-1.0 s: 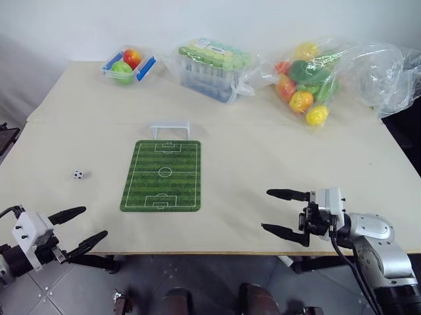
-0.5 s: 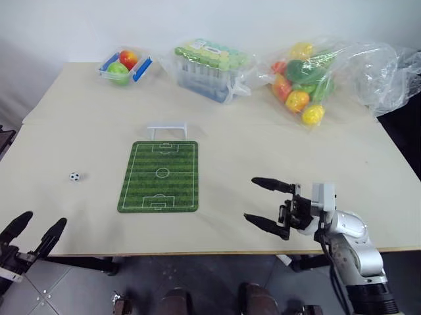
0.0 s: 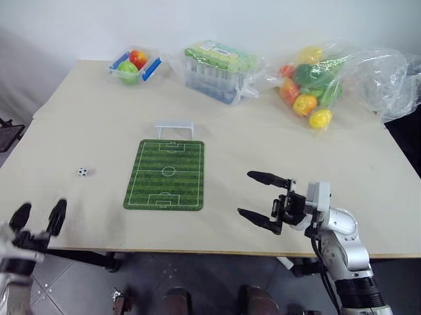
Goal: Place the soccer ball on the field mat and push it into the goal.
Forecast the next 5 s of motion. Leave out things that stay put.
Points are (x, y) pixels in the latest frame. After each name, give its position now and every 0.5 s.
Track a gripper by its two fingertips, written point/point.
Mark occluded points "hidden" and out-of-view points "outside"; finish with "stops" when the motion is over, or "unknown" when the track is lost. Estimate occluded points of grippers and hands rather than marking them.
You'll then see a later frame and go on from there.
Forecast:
small black-and-white soccer ball: (82, 172) (72, 178) (73, 176) (102, 185) (148, 201) (160, 200) (160, 197) (159, 196) (158, 197) (160, 188) (161, 166)
left gripper: (30, 203)/(64, 199) (57, 167)/(89, 165) (69, 170)/(84, 169) (103, 180)/(111, 183) (155, 196)/(157, 207) (167, 194)/(169, 206) (169, 187)/(172, 210) (159, 182)/(162, 211) (140, 195)/(141, 212) (153, 208)/(154, 213) (142, 195)/(144, 199)
right gripper: (247, 173)/(237, 209) (248, 173)/(237, 207) (250, 174)/(238, 207) (258, 180)/(248, 215) (272, 190)/(266, 226) (270, 189)/(261, 227) (266, 189)/(257, 226) (261, 189)/(252, 227) (262, 190)/(254, 229) (262, 185)/(253, 224) (268, 172)/(252, 203)

